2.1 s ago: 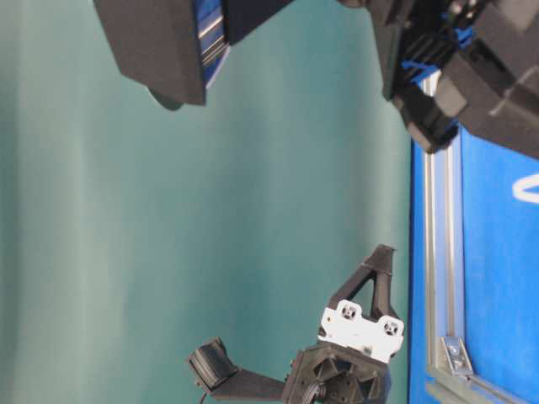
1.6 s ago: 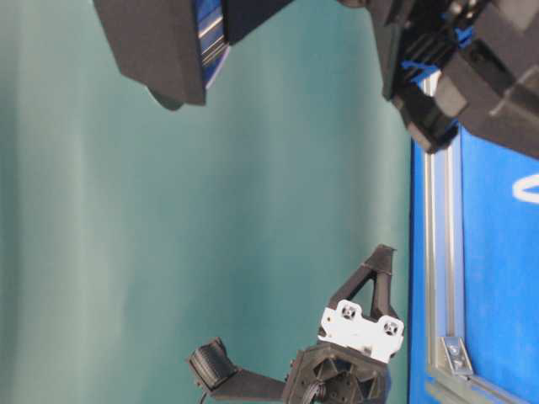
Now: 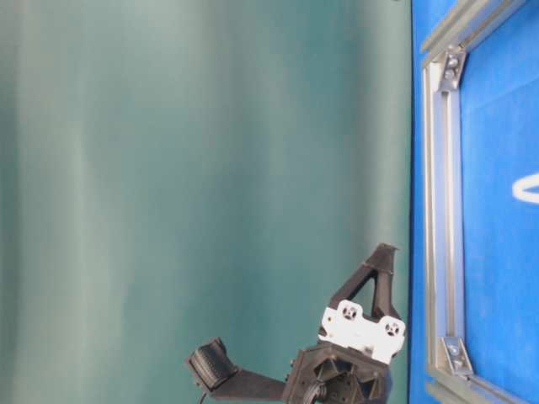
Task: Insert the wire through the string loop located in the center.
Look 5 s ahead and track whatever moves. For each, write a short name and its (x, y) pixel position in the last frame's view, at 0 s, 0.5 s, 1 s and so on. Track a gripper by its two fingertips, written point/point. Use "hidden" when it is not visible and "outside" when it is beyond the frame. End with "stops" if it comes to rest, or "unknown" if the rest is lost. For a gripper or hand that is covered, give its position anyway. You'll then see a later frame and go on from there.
black wire with USB plug: hidden (535, 113) (534, 114) (534, 115) (533, 115) (534, 122) (536, 152) hidden hidden hidden hidden
left gripper: (386, 244)/(392, 247) (388, 245)/(395, 247) (389, 245)/(396, 247) (389, 245)/(396, 247) (389, 245)/(396, 247) (389, 245)/(396, 247) (389, 245)/(396, 247) (398, 244)/(405, 246) (413, 242)/(421, 245) (428, 239)/(436, 243) (489, 259)/(501, 264)
right gripper: outside (533, 57)/(537, 51) (531, 60)/(537, 54) (530, 60)/(537, 54) (529, 61)/(537, 56) (530, 66)/(537, 60) (536, 91)/(537, 84) (537, 118)/(537, 110) (537, 146)/(537, 138) (536, 174)/(537, 167) (536, 179)/(537, 172)

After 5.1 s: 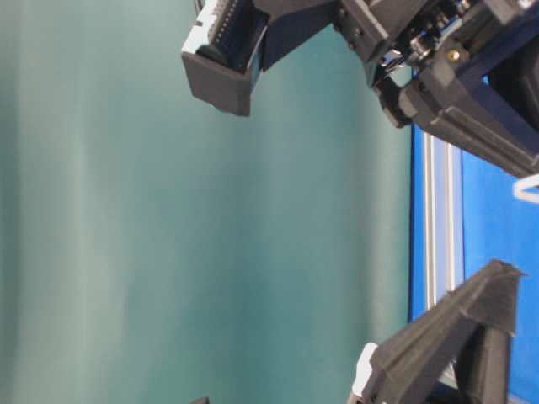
left gripper: (501, 263)/(514, 268) (520, 251)/(532, 256) (509, 246)/(536, 269) (522, 247)/(537, 307) (537, 249)/(537, 328) (537, 248)/(537, 328) outside outside outside outside outside
right gripper: (536, 179)/(537, 172) (536, 179)/(537, 172) (536, 179)/(537, 172) (536, 179)/(537, 172) (536, 179)/(537, 172) (536, 179)/(537, 172) (536, 179)/(537, 172) (537, 179)/(537, 171) (531, 187)/(537, 152) (530, 190)/(537, 134) (535, 184)/(537, 126)

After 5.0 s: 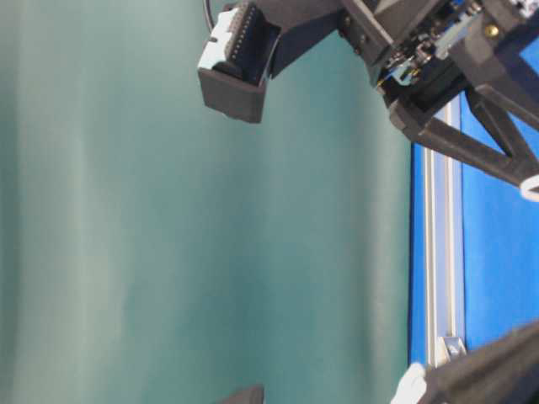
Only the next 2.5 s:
right gripper: (535, 184)/(537, 126) (534, 181)/(537, 122) (533, 178)/(537, 118) (522, 175)/(537, 123) (511, 173)/(537, 128) (500, 171)/(537, 133)

